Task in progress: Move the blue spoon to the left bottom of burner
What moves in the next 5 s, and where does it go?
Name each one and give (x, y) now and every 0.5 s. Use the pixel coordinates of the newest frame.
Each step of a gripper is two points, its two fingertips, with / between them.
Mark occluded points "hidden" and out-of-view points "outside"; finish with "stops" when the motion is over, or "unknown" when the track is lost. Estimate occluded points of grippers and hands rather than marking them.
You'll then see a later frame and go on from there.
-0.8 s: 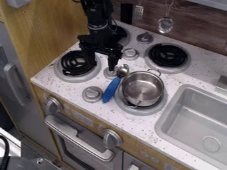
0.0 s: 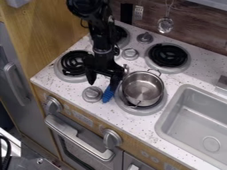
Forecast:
blue-handled spoon: (115, 84) (115, 84) (114, 84) (114, 84) (113, 66) (96, 51) (82, 57) (79, 62) (81, 64) stops
steel pot: (143, 88) (145, 88) (147, 88) stops
black robot gripper: (92, 84)/(113, 91) (95, 86)/(115, 91) (99, 87)/(117, 91) (106, 88)/(117, 90) (106, 70)/(116, 72) (89, 55)/(99, 57) (75, 62)/(86, 63) (68, 68)/(86, 70) (83, 49)/(104, 54) (86, 56)/(106, 62) (87, 60)/(107, 66)

